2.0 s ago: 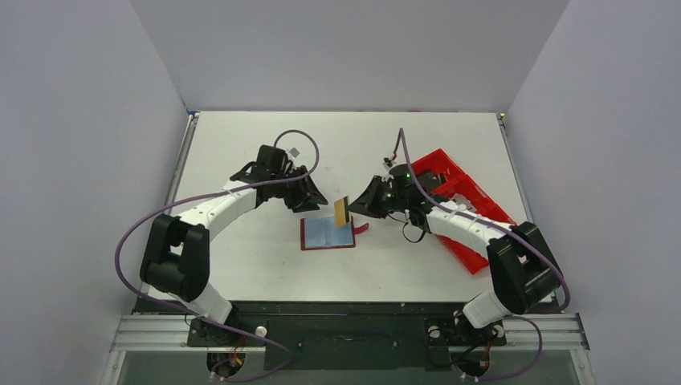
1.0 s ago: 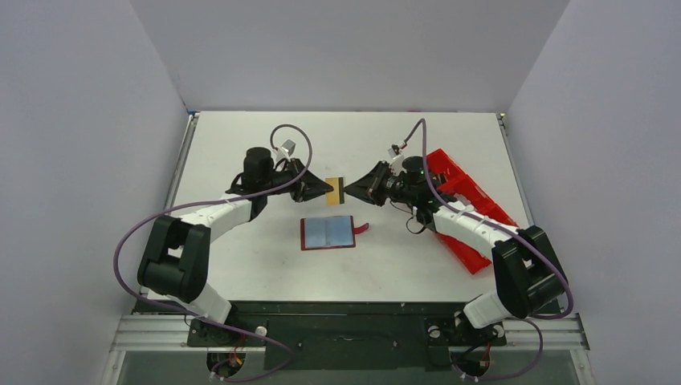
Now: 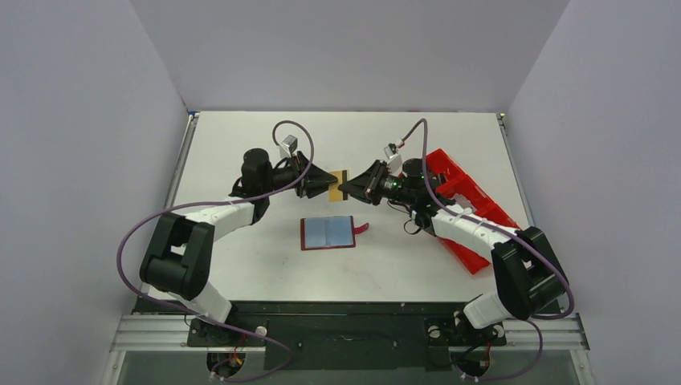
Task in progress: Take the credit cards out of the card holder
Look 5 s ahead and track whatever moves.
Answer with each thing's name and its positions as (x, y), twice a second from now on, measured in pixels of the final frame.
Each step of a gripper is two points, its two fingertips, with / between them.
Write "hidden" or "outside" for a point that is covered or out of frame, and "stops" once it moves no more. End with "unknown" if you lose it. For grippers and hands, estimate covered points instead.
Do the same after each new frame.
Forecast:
gold credit card: (338, 185) (357, 196) (403, 207) (437, 221) (466, 235) (485, 245) (486, 244) (486, 242) (485, 240) hidden hidden
left gripper: (338, 179)/(329, 189) (335, 188)/(327, 197) (324, 206)/(310, 213) (323, 207)/(309, 214) (323, 207)/(308, 215) (323, 207)/(308, 215) (323, 208)/(307, 215) (323, 208)/(306, 216) (316, 207)/(298, 215) (299, 205)/(280, 213) (286, 203)/(266, 212)
right gripper: (338, 187)/(342, 190) (357, 197)/(359, 200) (404, 207)/(406, 210) (437, 219)/(440, 221) (465, 228)/(470, 230) (483, 233)/(491, 235) (471, 222)/(483, 229) (451, 204)/(462, 215) (415, 197)/(428, 209) (359, 207)/(375, 213) (320, 217)/(339, 218)

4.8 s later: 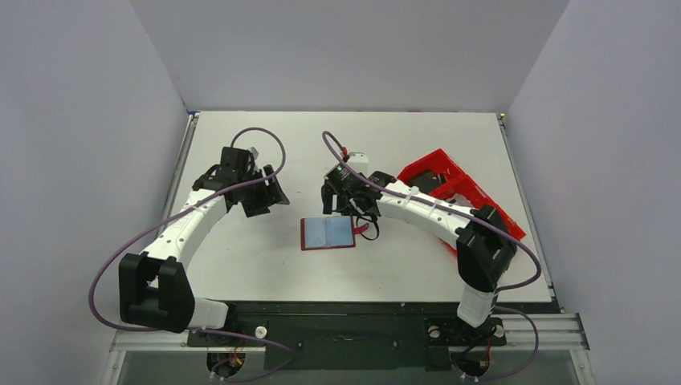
left gripper: (289, 203)/(269, 212) (281, 204)/(262, 213) (273, 204)/(254, 215) (272, 207)/(254, 219) (280, 213)/(263, 224) (297, 223)/(286, 228) (312, 229)/(305, 231) (320, 225)/(313, 226) (328, 221)/(321, 222) (322, 224)/(316, 227) (298, 221)/(292, 225)
right gripper: (325, 213)/(343, 215) (314, 223)/(332, 223) (304, 233)/(322, 231) (306, 234)/(321, 233) (313, 232)/(325, 232) (315, 232)/(325, 233) (318, 229)/(327, 231) (324, 218)/(336, 222) (331, 207)/(345, 213) (328, 215)/(341, 218) (308, 228)/(322, 230)

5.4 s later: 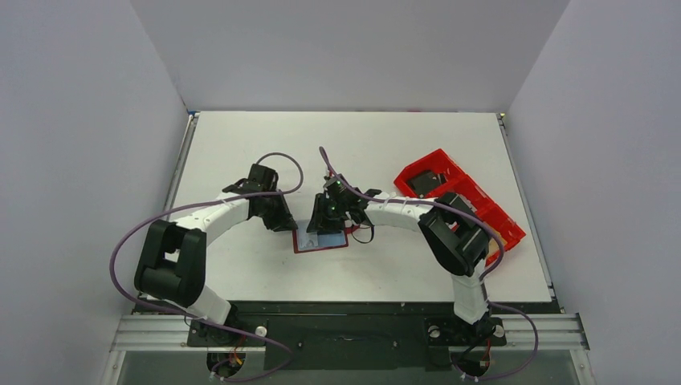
right gripper: (306, 231)/(320, 233) (308, 231)/(321, 233) (310, 229)/(322, 233) (314, 228)/(323, 232) (319, 227)/(326, 231) (322, 227)/(328, 231) (323, 227)/(328, 231) (321, 227)/(327, 231) (321, 228)/(326, 232) (325, 227)/(330, 231) (330, 226)/(334, 230)

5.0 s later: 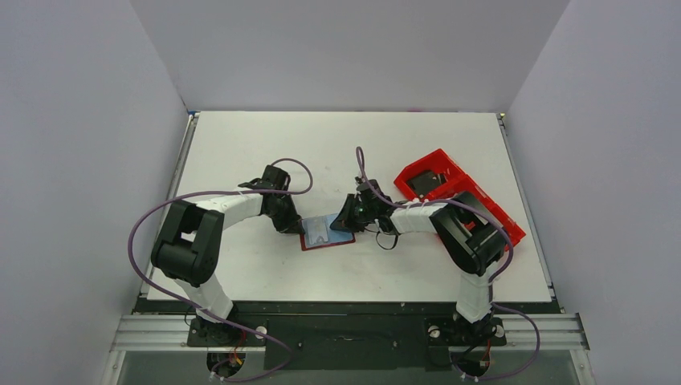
silver credit card: (317, 231) (317, 231) (317, 231) (319, 231) (324, 230) (330, 227) (334, 225) (338, 217) (333, 203) (329, 195) (332, 192)
left gripper: (304, 232)/(300, 234) (304, 232)/(300, 234) (304, 232)/(300, 234) (304, 232)/(300, 234) (304, 232)/(300, 234) (304, 232)/(300, 234) (306, 227)/(300, 230) (313, 206)/(303, 211) (323, 196)/(314, 204) (327, 194)/(320, 202) (331, 194)/(325, 199)
right gripper: (330, 225)/(334, 230) (325, 226)/(330, 230) (320, 229)/(326, 232) (322, 229)/(326, 231) (327, 227)/(330, 230) (335, 224)/(338, 227) (340, 220)/(342, 224) (342, 213)/(344, 216) (338, 200)/(340, 203) (336, 193)/(338, 196) (335, 189)/(342, 197)

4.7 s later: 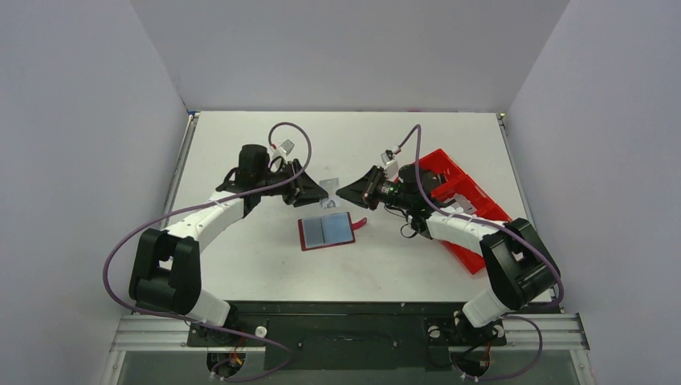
silver credit card: (329, 194) (334, 191) (341, 190) (353, 194) (382, 196) (421, 199) (447, 208) (454, 214) stops
left gripper: (328, 194)/(320, 201) (332, 194)/(329, 197) (336, 192)/(331, 199) (332, 192)/(325, 200) (320, 200)/(310, 206) (313, 207)/(302, 211) (313, 208)/(301, 212) (312, 208)/(300, 213) (312, 208)/(300, 213) (311, 210)/(299, 214) (308, 214)/(295, 219)
right gripper: (336, 191)/(338, 195) (334, 187)/(345, 198) (338, 187)/(344, 193) (349, 190)/(351, 193) (379, 191)/(381, 195) (421, 195)/(423, 198) (451, 203)/(455, 206) (460, 208)/(465, 211) (456, 207)/(467, 214) (428, 193)/(442, 205) (383, 190)/(399, 197)

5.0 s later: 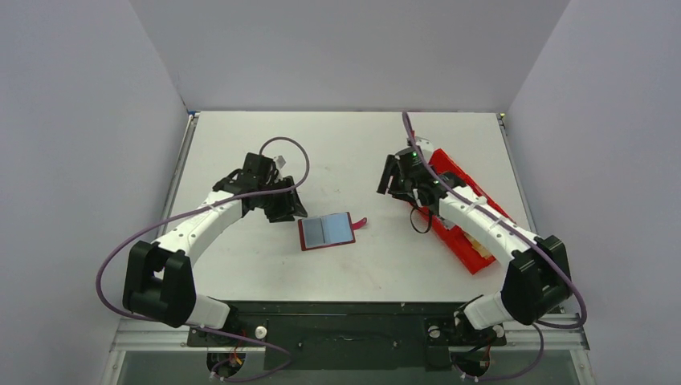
left gripper: (308, 215)/(295, 220) (304, 227)/(291, 234) (309, 231)/(295, 239) (317, 227)/(304, 234) (321, 223)/(310, 231) (330, 217)/(319, 223) (338, 213)/(325, 220) (339, 217)/(325, 224) (342, 211)/(325, 219) (334, 194)/(313, 200) (311, 180)/(291, 189)
right gripper: (379, 191)/(395, 197) (354, 216)/(365, 218) (352, 224)/(361, 225) (356, 223)/(362, 225) (355, 223)/(361, 225) (351, 224)/(356, 226) (348, 225)/(353, 227) (351, 222)/(358, 225) (354, 217)/(364, 221) (354, 204)/(370, 210) (356, 191)/(376, 201)

